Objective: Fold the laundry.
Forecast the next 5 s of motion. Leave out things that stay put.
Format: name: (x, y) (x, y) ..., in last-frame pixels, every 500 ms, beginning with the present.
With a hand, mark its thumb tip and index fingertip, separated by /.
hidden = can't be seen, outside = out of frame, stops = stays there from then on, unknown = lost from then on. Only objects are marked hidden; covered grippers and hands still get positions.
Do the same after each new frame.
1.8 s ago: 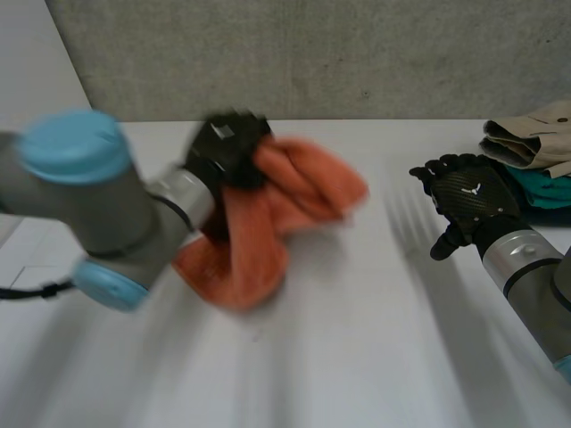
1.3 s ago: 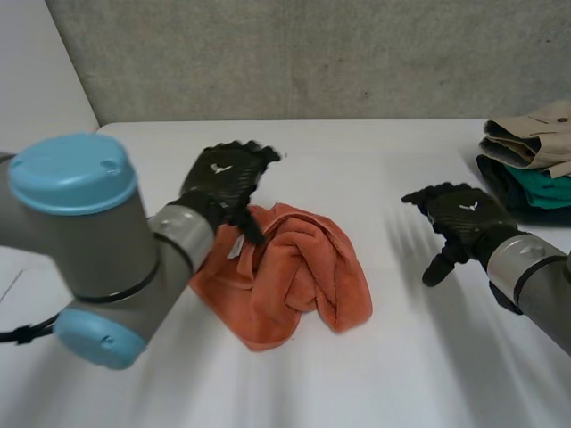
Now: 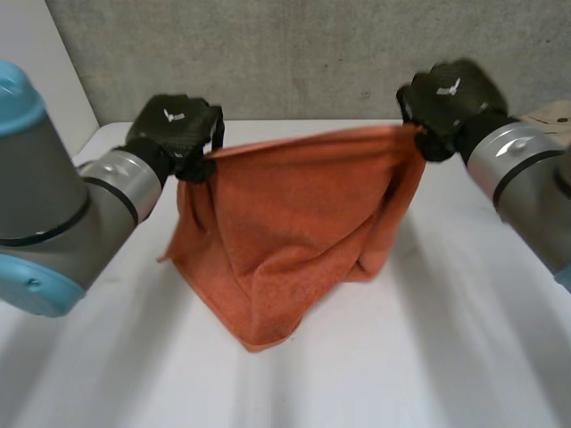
orange towel: (290, 223) (284, 102) (285, 126) (290, 227) (285, 226) (278, 224) (272, 223) (280, 224) (288, 225) (311, 227) (249, 156)
left black robot hand: (211, 169)/(217, 150) (179, 62)/(184, 45) (176, 129)/(182, 100) (184, 285)/(191, 239) (164, 286)/(171, 241) (149, 281)/(156, 239) (134, 276)/(141, 236) (123, 280)/(132, 240) (112, 284)/(123, 244) (108, 210)/(117, 181) outside
right black robot hand: (423, 144)/(407, 120) (431, 51)/(425, 36) (420, 117)/(412, 100) (400, 261)/(385, 238) (395, 248)/(380, 225) (387, 231)/(371, 208) (379, 214)/(361, 191) (431, 223)/(415, 203) (482, 231)/(469, 214) (536, 169)/(519, 147) outside

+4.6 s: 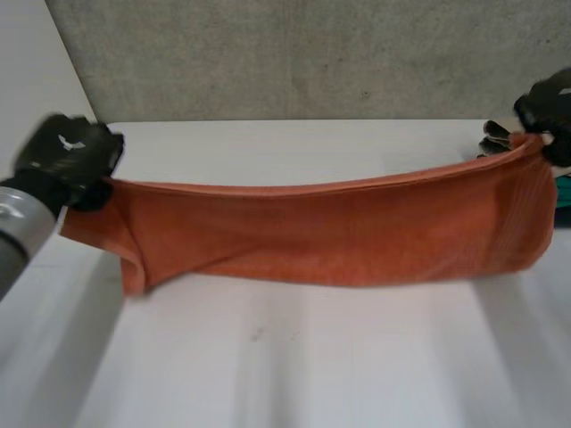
orange towel: (317, 227) (232, 138) (248, 135) (264, 132) (278, 122) (284, 87) (264, 89) (289, 235) (298, 261) (288, 259) (290, 255)
left black robot hand: (107, 191)/(116, 165) outside outside outside (20, 53)/(15, 22) outside (107, 92)/(113, 60) (114, 309)/(141, 276) (129, 262)/(156, 230) (130, 260)/(153, 228) (127, 236)/(156, 174)
right black robot hand: (547, 152)/(528, 130) outside outside outside (501, 38)/(495, 12) outside (455, 78)/(443, 49) (488, 250)/(459, 221) (477, 225)/(454, 199) (441, 197)/(419, 168) (448, 174)/(421, 110)

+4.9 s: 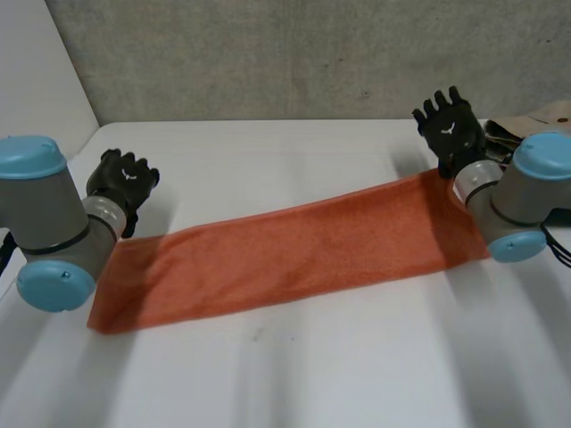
orange towel: (290, 254) (290, 258) (290, 258) (290, 258) (290, 258) (321, 261) (374, 268) (323, 270) (298, 272) (288, 272) (281, 274)
left black robot hand: (128, 235)/(156, 176) (126, 238)/(155, 169) (134, 249)/(162, 176) (134, 242)/(161, 166) (141, 235)/(167, 158) (149, 230)/(173, 150) (148, 228)/(174, 145) (171, 233)/(203, 149) (176, 240)/(205, 158) (169, 249)/(189, 169) (169, 255)/(183, 176)
right black robot hand: (444, 175)/(416, 112) (461, 169)/(442, 100) (457, 220)/(434, 159) (465, 232)/(438, 168) (474, 249)/(448, 197) (482, 263)/(460, 231) outside (321, 272)/(264, 198) (308, 275)/(257, 210) (286, 280)/(244, 229) (273, 284)/(239, 243)

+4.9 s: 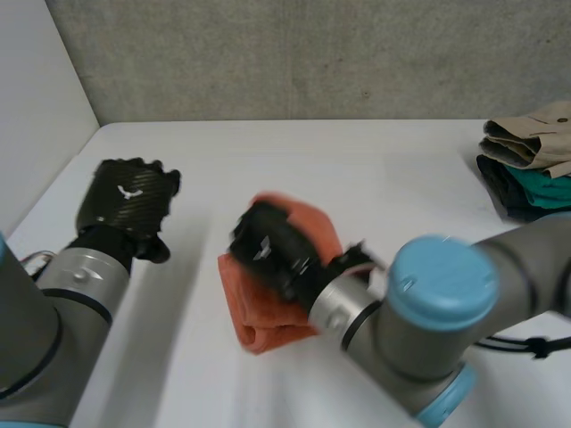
orange towel: (281, 273) (283, 278) (284, 283) (284, 285) (275, 274) (266, 264) (330, 231) (357, 221) (357, 214) (434, 166) (540, 109)
left black robot hand: (163, 257)/(177, 178) (193, 249)/(209, 165) (222, 242)/(242, 151) (249, 235)/(276, 141) (265, 227)/(316, 147) (281, 218)/(355, 152) (266, 217)/(324, 130) (263, 221)/(315, 127) (264, 224)/(316, 131) stops
right black robot hand: (268, 284)/(235, 245) (293, 288)/(256, 235) (319, 292)/(277, 225) (335, 294)/(292, 218) (314, 285)/(280, 224) (293, 276)/(268, 231) (347, 245)/(329, 195) (375, 253)/(358, 200) (378, 240)/(360, 195) outside outside

